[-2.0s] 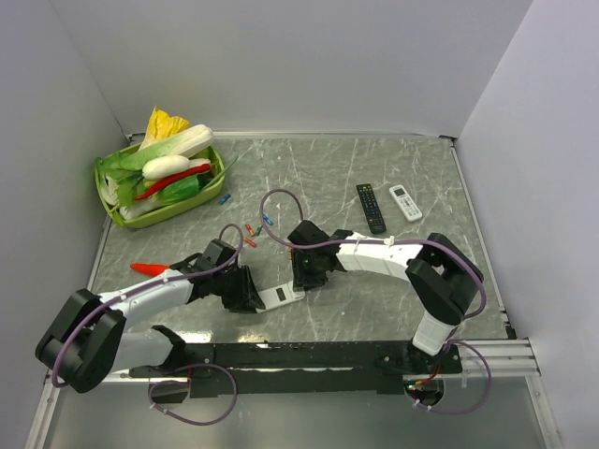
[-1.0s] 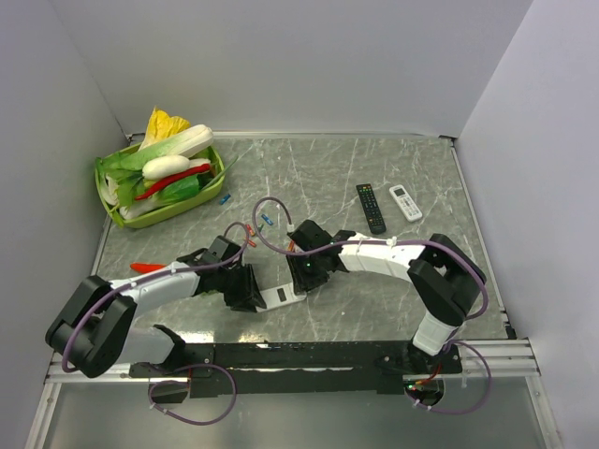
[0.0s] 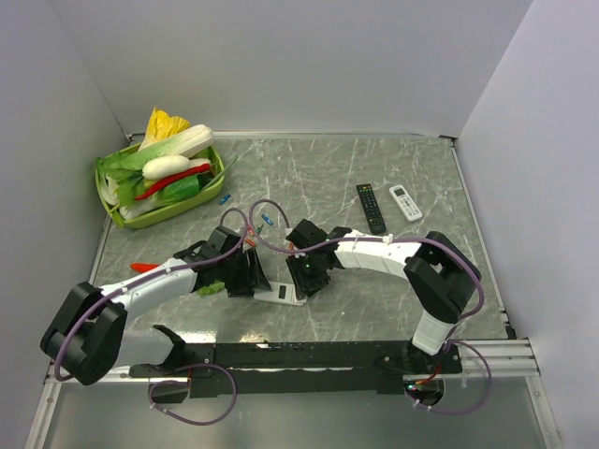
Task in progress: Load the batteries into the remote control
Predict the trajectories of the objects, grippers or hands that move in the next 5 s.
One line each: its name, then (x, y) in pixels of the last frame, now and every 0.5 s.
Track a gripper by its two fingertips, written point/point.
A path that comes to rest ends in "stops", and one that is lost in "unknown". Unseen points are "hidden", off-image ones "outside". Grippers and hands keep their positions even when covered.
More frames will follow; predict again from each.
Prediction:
robot's left gripper: (253, 293)/(269, 287) (254, 294)/(267, 290) (255, 295)/(267, 291) (254, 294)/(270, 289) (246, 284)/(267, 276) (224, 266)/(248, 255) (207, 261)/(231, 246) stops
robot's right gripper: (298, 298)/(307, 295) (297, 299)/(305, 298) (299, 302)/(305, 302) (301, 305)/(306, 305) (297, 298)/(316, 290) (296, 310)/(308, 284) (297, 315)/(304, 287) stops

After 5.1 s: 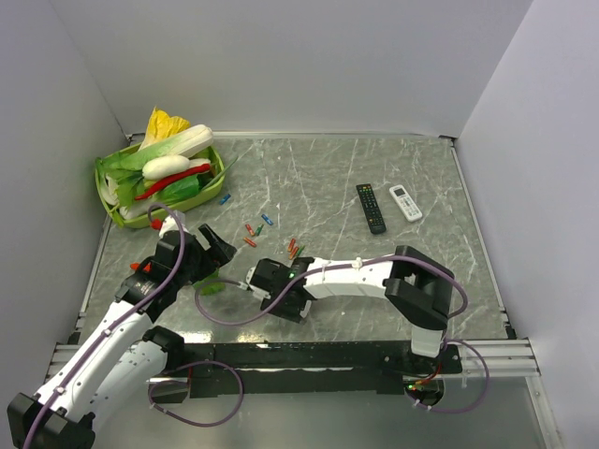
white remote control with black label: (282, 297) (280, 283) (278, 273) stops
robot's left gripper: (210, 264)/(233, 249) (209, 264)/(233, 248) (208, 262)/(232, 246) (212, 255)/(236, 240) (218, 263)/(243, 251) (228, 256)/(256, 248) (237, 264)/(262, 261) (242, 270)/(263, 268) (245, 269)/(264, 268) (249, 269)/(264, 267) (251, 269)/(264, 268)
robot's right gripper: (294, 314)/(300, 294) (296, 292)/(299, 274) (293, 283)/(295, 263) (293, 278)/(297, 252) (305, 276)/(312, 255) (305, 276)/(322, 268) (301, 277)/(318, 278) (299, 276)/(313, 278) (301, 275)/(315, 277) (300, 272)/(314, 275) (298, 271)/(311, 274)

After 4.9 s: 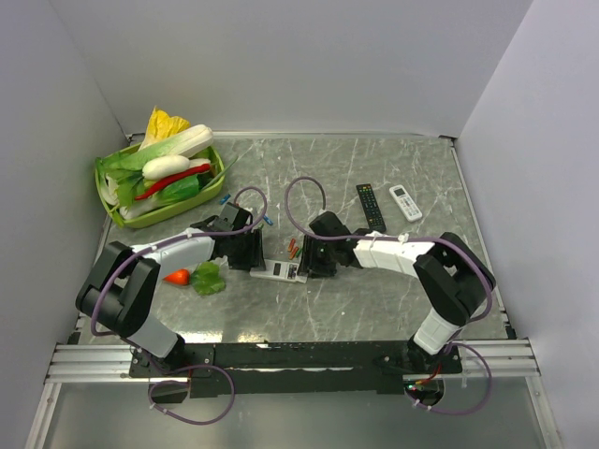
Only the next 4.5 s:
robot's left gripper: (251, 269)/(264, 268) (251, 269)/(264, 268) (251, 269)/(264, 268) (252, 269)/(264, 268) (252, 269)/(265, 268) (253, 270)/(265, 268) (249, 269)/(273, 267) (209, 221)/(238, 210) (118, 200)/(147, 179) (106, 205)/(134, 182)
robot's right gripper: (299, 272)/(312, 275) (298, 272)/(308, 273) (298, 271)/(307, 272) (293, 269)/(300, 269) (293, 271)/(300, 271) (293, 271)/(298, 271) (289, 269)/(305, 267) (362, 211)/(393, 217) (431, 207)/(467, 219) (434, 211)/(471, 222)

